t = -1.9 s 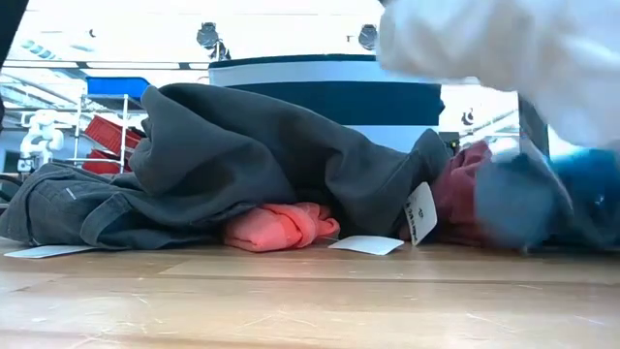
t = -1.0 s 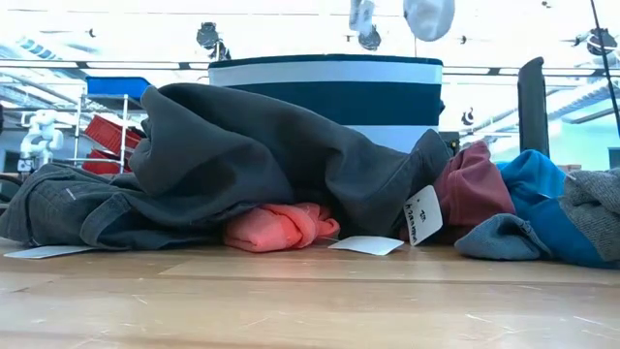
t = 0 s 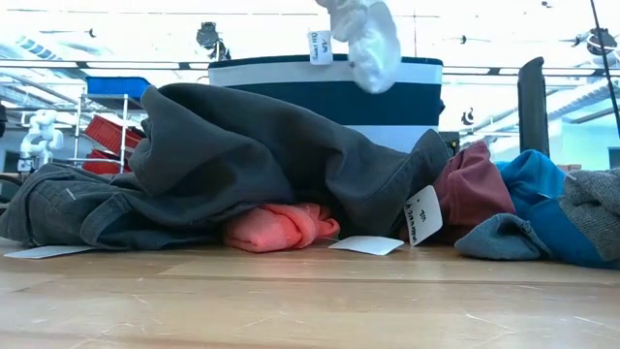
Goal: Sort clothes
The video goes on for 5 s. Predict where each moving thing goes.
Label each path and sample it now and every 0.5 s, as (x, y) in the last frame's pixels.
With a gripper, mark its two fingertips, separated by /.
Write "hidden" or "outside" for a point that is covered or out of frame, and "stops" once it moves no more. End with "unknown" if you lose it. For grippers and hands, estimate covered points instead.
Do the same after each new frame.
gray and blue wool sock: (581, 217) (581, 217) (581, 217) (581, 217) (581, 217) (581, 217) (581, 217) (581, 217) (581, 217) (581, 219) (552, 82)
robot's left gripper: outside outside outside outside outside outside outside (326, 11)/outside outside (388, 32)/(385, 22) (389, 29)/(387, 19)
robot's right gripper: outside outside (314, 70)/(314, 70) (316, 101)/(319, 103) (344, 42)/(348, 52) outside/(402, 12) (511, 22)/(498, 64) (618, 39)/(604, 92) outside outside outside

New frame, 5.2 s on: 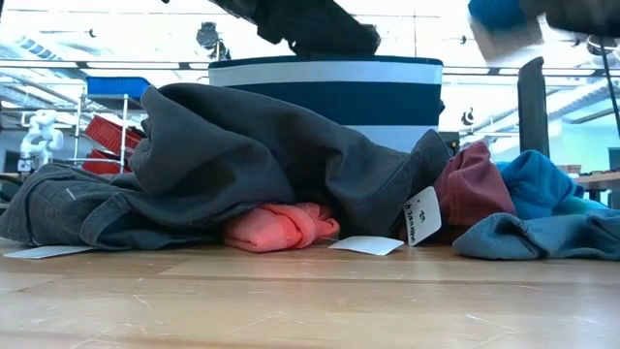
dark gray pants: (229, 174) (228, 175) (228, 178) (229, 175) (229, 175) (229, 175) (229, 175) (229, 175) (244, 191) stops
maroon garment: (468, 196) (468, 196) (468, 196) (468, 196) (468, 196) (468, 196) (468, 196) (468, 196) (449, 197) (445, 198) (463, 205)
robot's left gripper: (379, 39)/(378, 32) (308, 127)/(302, 124) (325, 99)/(320, 89) (330, 79)/(323, 69) (321, 91)/(314, 82) (327, 82)/(321, 72) (336, 46)/(328, 33) (318, 55)/(297, 42) (306, 206)/(294, 211) (311, 197)/(299, 206) (288, 262)/(282, 266)
robot's right gripper: outside outside outside (347, 83)/(348, 84) (344, 95)/(349, 99) (345, 29)/(352, 39) outside/(397, 11) outside/(450, 1) (534, 28)/(514, 43) (523, 39)/(501, 53) (515, 37)/(493, 51)

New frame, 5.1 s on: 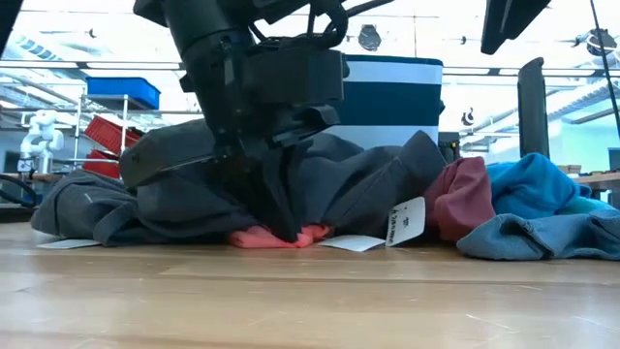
coral pink sock: (279, 235) (305, 58) (321, 26) (320, 13) (327, 15) (356, 17) hidden hidden hidden hidden hidden
robot's left gripper: (289, 262)/(287, 263) outside outside outside outside outside (204, 28)/(196, 14) (252, 22)/(247, 4) (264, 34)/(261, 17) outside outside
robot's right gripper: (510, 36)/(489, 51) outside outside outside outside outside outside (338, 59)/(339, 60) (338, 63)/(347, 69) (378, 3)/(382, 20) outside/(505, 40)

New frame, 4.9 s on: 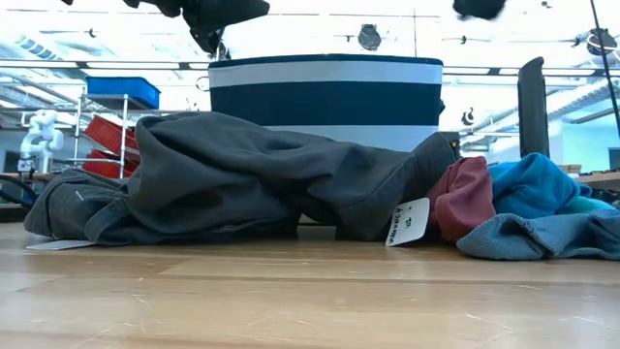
slate blue sock: (541, 237) (541, 237) (541, 237) (508, 176) (476, 116) hidden hidden (334, 41) hidden hidden hidden
robot's left gripper: outside outside outside outside outside outside outside outside (293, 3)/outside stops
robot's right gripper: outside/(462, 19) outside outside outside outside outside outside (335, 47)/(335, 48) (333, 95)/(337, 97) (347, 69)/(353, 74) (387, 8)/(392, 20)

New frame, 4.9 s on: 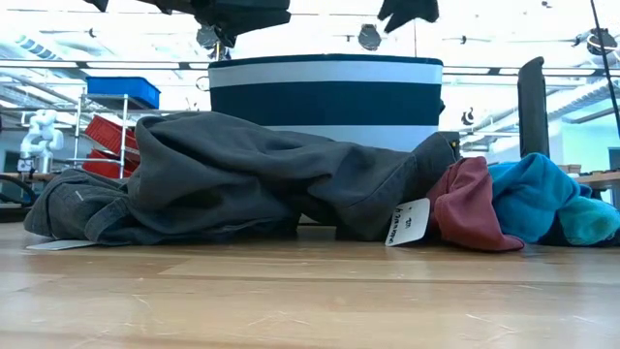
mint green sock: (587, 220) (587, 220) (587, 220) (587, 220) (575, 226) hidden hidden hidden hidden hidden (363, 70)
robot's right gripper: (380, 22)/(386, 32) outside (558, 30)/(546, 47) outside (595, 240)/(588, 238) outside outside outside outside outside (367, 63)/(368, 64)

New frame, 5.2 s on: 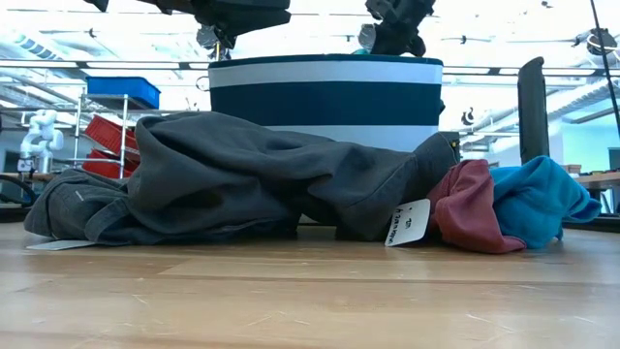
slate blue sock: hidden hidden hidden hidden hidden (389, 119) (389, 119) (389, 119) (389, 119) (376, 105) (347, 28)
maroon garment: (469, 208) (469, 208) (469, 208) (474, 210) (479, 211) (483, 212) (483, 212) (483, 212) (483, 212) (483, 212) (473, 210)
bright blue garment: (539, 201) (539, 201) (539, 201) (545, 201) (551, 201) (557, 202) stops
striped fabric bin: (325, 138) (325, 138) (325, 138) (334, 129) (342, 121) (351, 112) (351, 112) (351, 112) (351, 112) (343, 116) (356, 130)
robot's left gripper: (293, 5)/outside (293, 5)/outside (292, 10)/outside (289, 21)/(287, 8) stops
robot's right gripper: (369, 67)/(370, 68) (367, 66)/(372, 70) (371, 60)/(375, 66) (419, 97)/(419, 101) (411, 60)/(412, 67) outside (531, 68)/(511, 69) (507, 124)/(478, 110) (508, 164)/(493, 147) (486, 145)/(485, 144) (460, 59)/(460, 59)

